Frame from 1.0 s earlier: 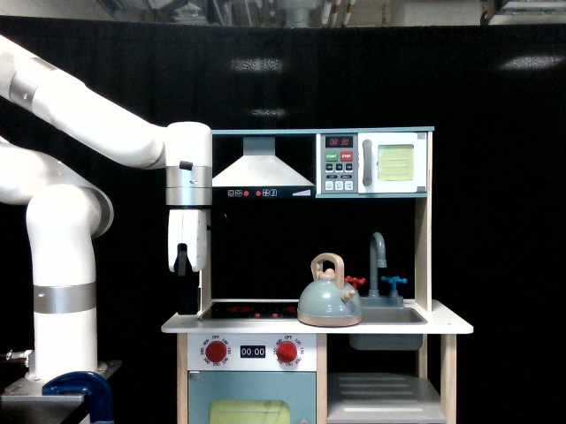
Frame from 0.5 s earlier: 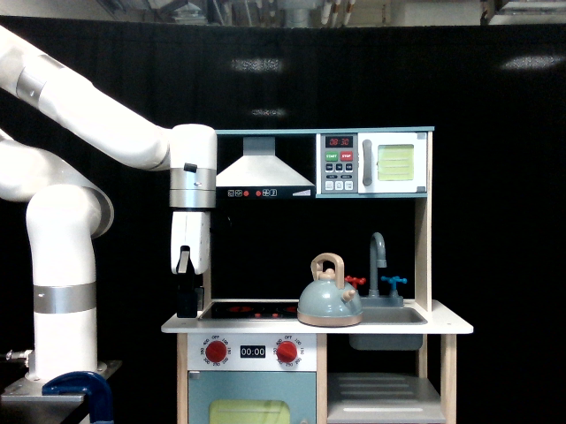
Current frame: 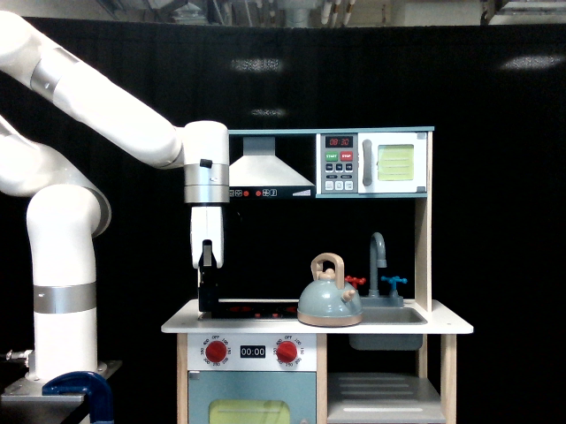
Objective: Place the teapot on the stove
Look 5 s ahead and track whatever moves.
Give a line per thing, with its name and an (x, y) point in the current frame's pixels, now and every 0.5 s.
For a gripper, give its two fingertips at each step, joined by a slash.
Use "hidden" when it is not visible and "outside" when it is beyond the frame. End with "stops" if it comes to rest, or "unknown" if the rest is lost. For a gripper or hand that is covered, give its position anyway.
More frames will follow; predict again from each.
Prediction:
gripper: (208, 300)/(207, 308) (220, 296)/(229, 304) (241, 296)/(258, 303) (271, 265)/(309, 269) (300, 246)/(347, 248) (323, 244)/(368, 248) (330, 248)/(373, 253) (332, 254)/(374, 259) (330, 259)/(371, 264) (321, 261)/(361, 265) (324, 261)/(334, 262)

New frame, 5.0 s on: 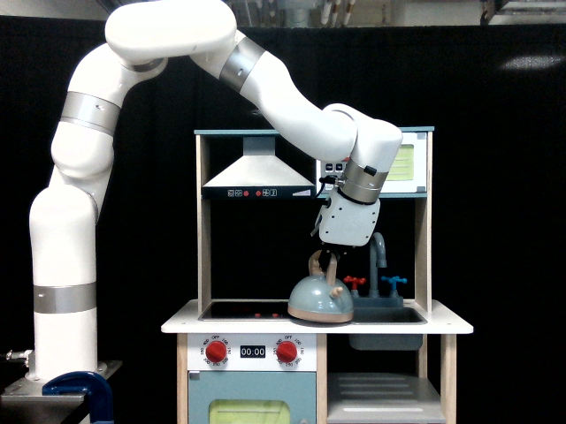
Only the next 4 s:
blue-gray toy teapot: (321, 291) (291, 281) (261, 271) (254, 274) (247, 278) (240, 281) (246, 285) stops
gripper: (324, 261)/(334, 262) (301, 248)/(301, 248) (269, 249)/(269, 249) (250, 257)/(250, 257) (246, 259)/(246, 259) (231, 257)/(260, 260) (226, 258)/(264, 262) (226, 251)/(265, 255) (227, 231)/(267, 236)

